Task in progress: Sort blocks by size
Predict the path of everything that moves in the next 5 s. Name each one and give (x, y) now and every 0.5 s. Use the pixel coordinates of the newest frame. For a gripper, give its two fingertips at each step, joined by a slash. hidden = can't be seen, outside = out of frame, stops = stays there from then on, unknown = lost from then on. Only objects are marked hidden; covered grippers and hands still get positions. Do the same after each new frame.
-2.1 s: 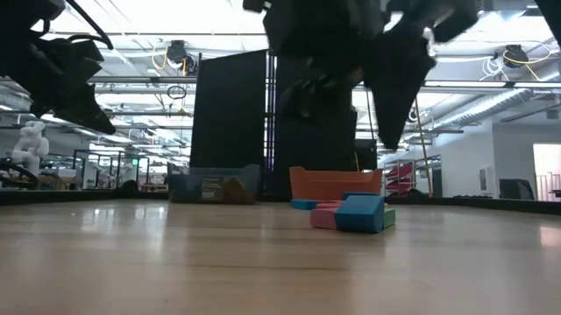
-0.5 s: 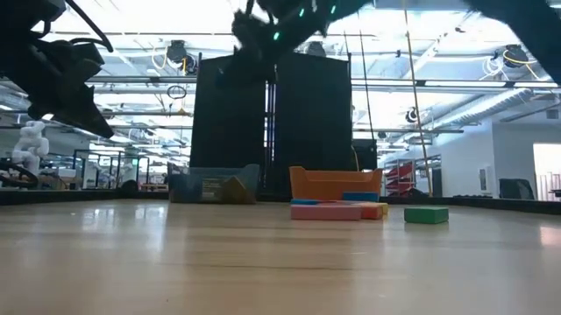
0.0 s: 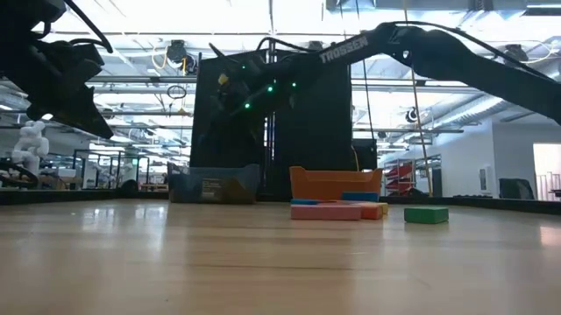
blue block: (360, 197) (360, 197) (360, 197) (360, 197) (359, 197) (338, 152) hidden hidden hidden hidden hidden
robot's right gripper: (205, 143)/(211, 147) (238, 103)/(251, 112) (342, 130)/(354, 131) (358, 175)/(374, 178) (355, 215)/(370, 215) (327, 151)/(335, 154) (313, 160)/(320, 162) (302, 153)/(321, 160) (336, 144)/(347, 147) (339, 196)/(356, 200) (354, 222)/(359, 222)

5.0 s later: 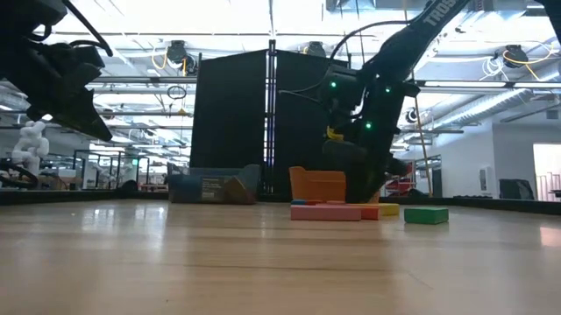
flat coral block: (345, 206) (312, 132) (353, 153) hidden hidden hidden hidden hidden hidden hidden hidden
flat yellow block: (373, 209) (373, 209) (373, 209) (373, 209) (373, 209) (373, 209) (373, 209) (377, 210) (339, 174) (332, 151) hidden
flat dark red block: (321, 205) (306, 205) stops
flat blue block: (309, 204) (291, 205) stops
robot's right gripper: (354, 222)/(359, 222) (312, 138)/(317, 140) (355, 157)/(363, 157) (325, 139)/(335, 148) (395, 194)/(383, 195) (390, 212)/(379, 209) (383, 202)/(369, 198) (386, 225)/(368, 219) (356, 202)/(353, 201) (322, 141)/(327, 141) (354, 167)/(360, 166)

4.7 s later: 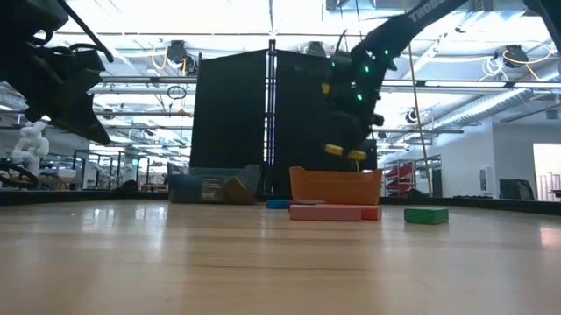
flat dark red block: (306, 205) (306, 205) (306, 205) (306, 205) (304, 205) (294, 193) (294, 148) (323, 153) hidden hidden hidden
robot's right gripper: (346, 153)/(350, 153) (346, 166)/(357, 166) (304, 157)/(297, 157) (318, 206)/(306, 199) (319, 214)/(312, 210) (317, 210)/(315, 208) (313, 153)/(313, 152) (340, 160)/(343, 158) (300, 137)/(301, 140) (278, 175)/(274, 173) (288, 212)/(287, 208)

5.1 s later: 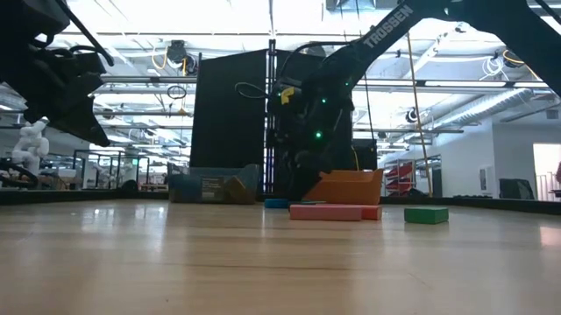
flat blue block: (286, 204) (279, 178) (307, 161) hidden hidden hidden hidden hidden hidden hidden hidden
flat dark green block: (307, 207) (307, 207) (307, 207) (307, 207) (307, 207) (307, 207) (304, 207) (300, 177) (309, 147) (331, 173) hidden
robot's right gripper: (290, 213)/(289, 209) (291, 203)/(291, 202) (297, 150)/(299, 148) (340, 167)/(347, 164) (302, 142)/(300, 150) (306, 176)/(287, 175) (315, 220)/(300, 216) (298, 194)/(295, 193) (320, 144)/(321, 143) (336, 155)/(340, 154) (313, 144)/(316, 152)

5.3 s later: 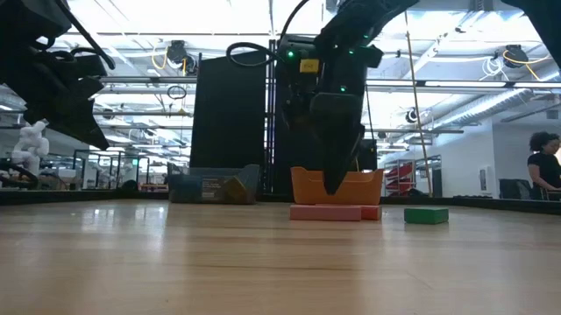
flat red-orange block: (348, 212) (342, 212) (346, 208) (351, 205) (357, 207) (328, 171) (317, 145) hidden hidden hidden hidden
robot's right gripper: (324, 188)/(328, 193) (313, 213)/(321, 211) (322, 208)/(330, 204) (320, 187)/(330, 185) (345, 223)/(354, 218) (329, 197)/(333, 197) (310, 141)/(314, 141) (316, 145)/(330, 146) (282, 127)/(291, 139) (291, 161)/(303, 165) (319, 214)/(333, 217)

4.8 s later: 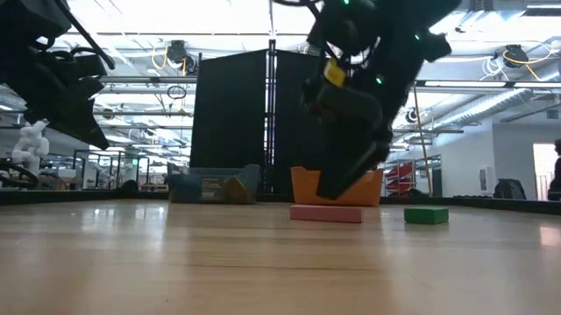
flat pink block: (326, 214) (323, 214) (312, 210) (312, 210) (315, 210) (297, 124) hidden hidden hidden hidden hidden
flat green block: (426, 215) (426, 215) (426, 215) (426, 215) (426, 215) (426, 215) (426, 215) (429, 215) (438, 216) (441, 216) (375, 180)
robot's left gripper: (105, 144)/(105, 144) (105, 144)/(105, 144) (107, 143)/(107, 143) (106, 144)/(106, 144) (102, 159)/(102, 159) (103, 162)/(103, 162) stops
robot's right gripper: (308, 195)/(321, 198) (324, 222)/(338, 226) (296, 194)/(312, 198) (289, 206)/(303, 207) (306, 223)/(312, 223) (288, 131)/(293, 132) (336, 152)/(346, 151) (314, 113)/(316, 127) (423, 179)/(396, 183) (457, 243)/(428, 236) (402, 223)/(396, 221)

